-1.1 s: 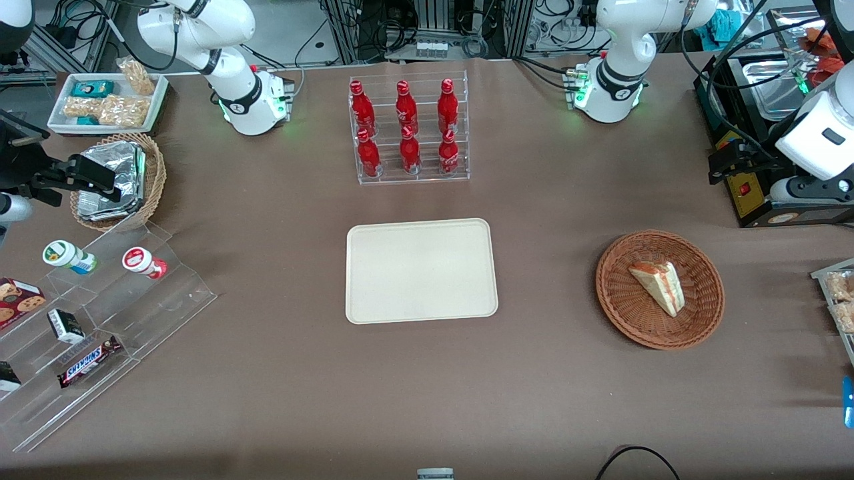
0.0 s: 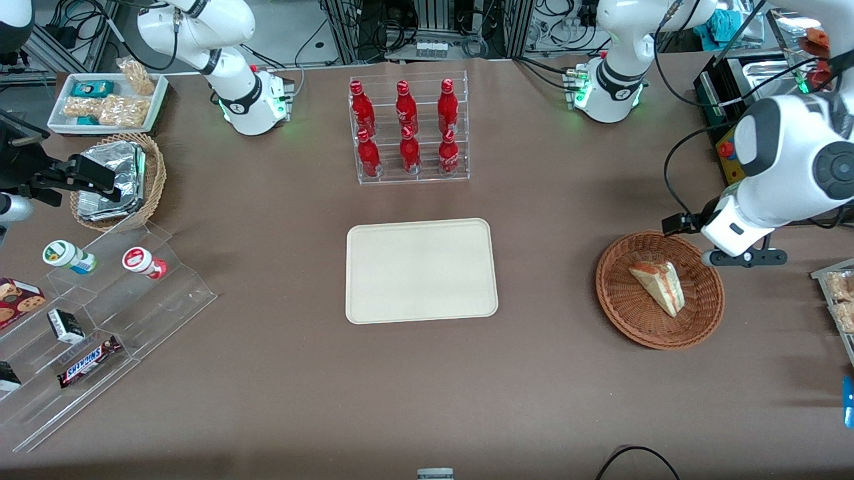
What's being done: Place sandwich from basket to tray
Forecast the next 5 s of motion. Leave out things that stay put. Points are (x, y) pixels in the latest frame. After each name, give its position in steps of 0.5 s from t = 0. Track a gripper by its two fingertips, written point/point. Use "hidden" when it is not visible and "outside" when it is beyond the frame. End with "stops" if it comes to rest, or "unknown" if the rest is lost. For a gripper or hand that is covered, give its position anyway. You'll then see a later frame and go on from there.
triangular sandwich: (660, 285) (660, 285) (660, 285) (661, 284) (664, 282) (627, 273) (517, 281) (438, 278) (417, 269) stops
gripper: (667, 233)/(709, 232) (667, 257)/(700, 240) (665, 284)/(685, 256) (645, 288)/(664, 262) (654, 270)/(663, 262) (623, 254)/(631, 251) (512, 252)/(518, 252) (434, 254)/(439, 253) (413, 247)/(418, 246) (412, 246)/(420, 245) (400, 248)/(434, 242)

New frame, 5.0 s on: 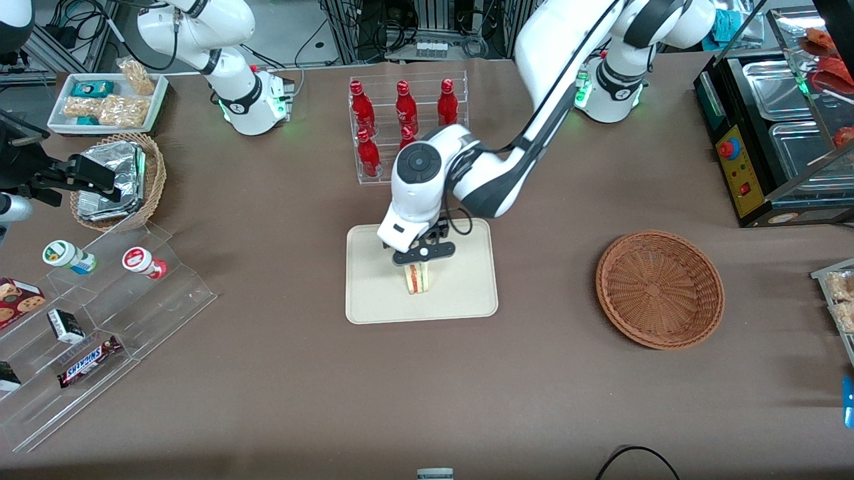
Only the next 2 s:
gripper: (399, 249)/(431, 243) (486, 245)/(526, 235) (599, 218)/(645, 218) (681, 179)/(733, 184) (710, 183)/(766, 186)

